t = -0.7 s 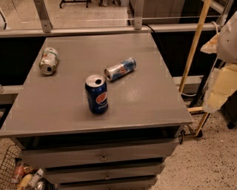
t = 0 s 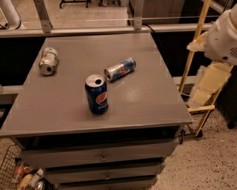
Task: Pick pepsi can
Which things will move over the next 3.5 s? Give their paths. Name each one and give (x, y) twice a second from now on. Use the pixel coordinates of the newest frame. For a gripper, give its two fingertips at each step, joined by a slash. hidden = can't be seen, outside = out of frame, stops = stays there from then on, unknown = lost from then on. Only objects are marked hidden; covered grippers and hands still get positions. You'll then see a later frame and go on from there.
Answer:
blue Pepsi can: (97, 94) (97, 94) (97, 94) (97, 94) (97, 94) (97, 94) (96, 94) (97, 87)
robot gripper: (188, 47)/(190, 105) (163, 49)/(166, 104) (138, 52)/(141, 103) (117, 57)/(120, 104) (105, 62)/(108, 108) (97, 67)/(100, 108) (88, 78)/(93, 99) (89, 71)/(93, 92)

